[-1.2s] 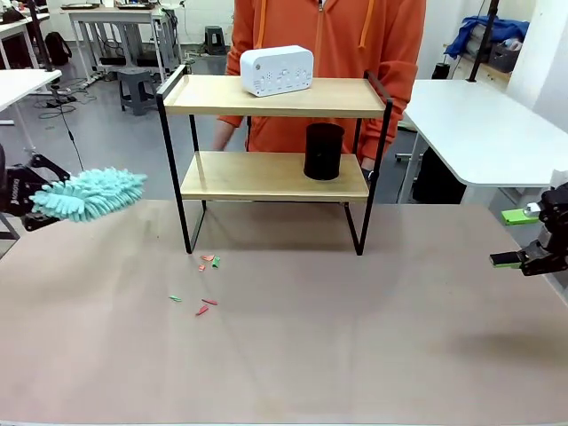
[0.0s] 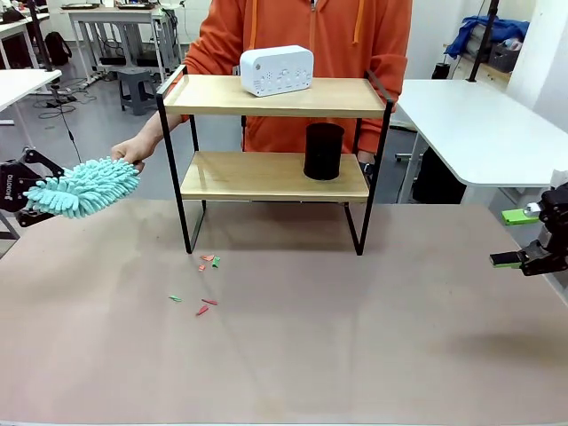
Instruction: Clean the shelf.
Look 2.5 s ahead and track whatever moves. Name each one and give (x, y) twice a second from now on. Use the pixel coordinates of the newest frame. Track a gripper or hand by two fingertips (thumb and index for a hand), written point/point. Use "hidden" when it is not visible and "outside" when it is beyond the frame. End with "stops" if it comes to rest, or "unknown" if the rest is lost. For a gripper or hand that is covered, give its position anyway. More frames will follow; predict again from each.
teal fluffy duster: (85, 186) (101, 157) (142, 114) (219, 51) (231, 53) (237, 53)
hand on the left: (124, 164)/(115, 163) (139, 149)/(134, 153) (175, 135)/(174, 143) (243, 122)/(248, 134) (246, 124)/(253, 138) (248, 122)/(254, 135)
robot's left gripper: (87, 181)/(83, 204) (92, 168)/(87, 199) (126, 155)/(134, 204) (150, 182)/(151, 226) stops
robot's right gripper: (493, 261)/(503, 219) (493, 261)/(503, 219) (492, 261)/(502, 219) (450, 218)/(477, 168) (457, 233)/(481, 184) (457, 233)/(481, 185)

